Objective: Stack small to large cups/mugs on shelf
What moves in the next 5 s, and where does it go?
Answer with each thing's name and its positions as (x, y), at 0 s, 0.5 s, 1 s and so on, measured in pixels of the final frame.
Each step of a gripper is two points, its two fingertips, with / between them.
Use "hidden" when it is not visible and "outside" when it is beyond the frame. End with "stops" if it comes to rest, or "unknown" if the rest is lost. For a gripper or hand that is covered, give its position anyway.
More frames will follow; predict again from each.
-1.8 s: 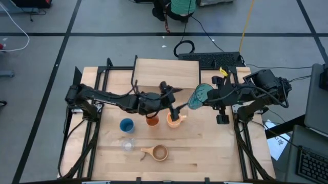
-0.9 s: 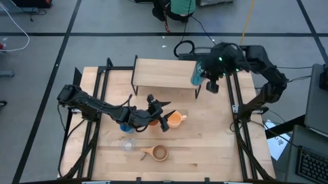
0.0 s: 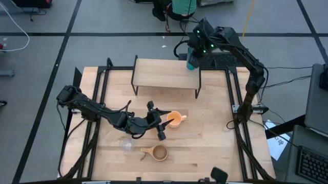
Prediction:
robot's left gripper: (172, 112)/(174, 119) (172, 112)/(174, 119) (172, 112)/(174, 119) (172, 112)/(174, 119) (172, 112)/(174, 119) (172, 112)/(174, 119) (172, 112)/(174, 119) (172, 112)/(174, 119) (170, 112)/(173, 119) (163, 114)/(165, 121) (160, 118)/(161, 126)
robot's right gripper: (191, 57)/(191, 57) (191, 55)/(191, 55) (191, 54)/(191, 54) (189, 55)/(189, 55) (188, 56)/(189, 53) (187, 58)/(190, 53) (195, 59)/(197, 53) (208, 78)/(209, 70) (208, 101)/(207, 94) (198, 121)/(196, 114) (190, 129)/(189, 122)

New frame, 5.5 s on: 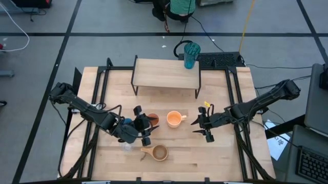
robot's left gripper: (157, 119)/(159, 126) (158, 119)/(159, 126) (157, 118)/(159, 125) (156, 122)/(157, 128) (147, 119)/(149, 126) (130, 124)/(133, 129) (125, 126)/(128, 132) (126, 126)/(128, 132) (126, 120)/(131, 131) (127, 118)/(134, 128) (130, 121)/(136, 130)

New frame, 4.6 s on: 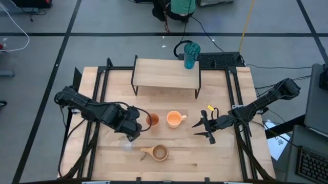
blue plastic cup: hidden hidden hidden hidden (127, 126) hidden hidden hidden (143, 114) (148, 114) (156, 113)
robot's left gripper: (127, 118)/(134, 128) (130, 122)/(137, 131) (129, 124)/(136, 132) (126, 123)/(134, 131) (130, 126)/(134, 130) (131, 127)/(133, 129) (132, 129)/(132, 129) (133, 125)/(133, 126) (140, 120)/(140, 120) (141, 115)/(141, 115) (148, 115)/(148, 115)

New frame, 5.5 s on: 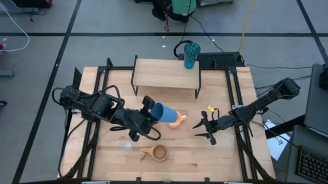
blue plastic cup: (163, 113) (169, 99) (170, 78) (167, 65) (165, 52) (168, 61) (170, 73) (172, 78) (171, 78) (173, 77) (178, 76)
robot's left gripper: (158, 119)/(158, 119) (166, 106)/(166, 107) (168, 84)/(168, 84) (163, 53)/(163, 53) (163, 58)/(163, 58) (162, 68)/(162, 69) (164, 80)/(164, 80) (165, 83)/(165, 83) (166, 84)/(166, 84) (167, 83)/(167, 83) (164, 69)/(162, 78)
robot's right gripper: (194, 135)/(192, 129) (194, 135)/(192, 129) (194, 135)/(192, 129) (194, 135)/(192, 128) (193, 135)/(192, 128) (189, 101)/(192, 95) (175, 90)/(182, 79) (172, 86)/(178, 75) (171, 84)/(177, 74) (171, 83)/(176, 74) (176, 81)/(181, 72)

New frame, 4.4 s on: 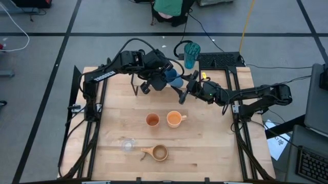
blue plastic cup: (173, 78) (176, 76) (187, 78) (193, 83) (187, 83) (178, 82) (174, 82) (173, 81) (170, 74) (163, 57) (164, 47)
robot's left gripper: (167, 84)/(167, 84) (166, 73)/(163, 80) (151, 61)/(152, 73) (167, 68)/(169, 79) (172, 75)/(172, 90) (172, 77)/(173, 93) (177, 76)/(178, 92) (177, 78)/(178, 90) (174, 71)/(176, 84) (167, 54)/(171, 65) (165, 45)/(173, 52)
robot's right gripper: (171, 83)/(176, 74) (174, 82)/(179, 73) (185, 87)/(189, 77) (187, 90)/(189, 79) (181, 92)/(181, 81) (172, 91)/(173, 80) (169, 91)/(170, 80) (169, 91)/(170, 80) (172, 90)/(175, 77) (188, 94)/(191, 81) (194, 93)/(197, 80)

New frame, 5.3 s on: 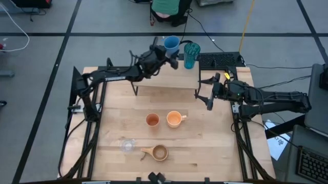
blue plastic cup: (172, 46) (171, 49) (170, 51) (169, 53) (169, 54) (169, 55) stops
robot's left gripper: (170, 44)/(179, 50) (168, 47)/(177, 51) (168, 51)/(177, 54) (166, 52)/(175, 55) (165, 54)/(174, 57) (164, 54)/(174, 56) (165, 54)/(175, 57) (165, 55)/(177, 58) (164, 56)/(176, 59) stops

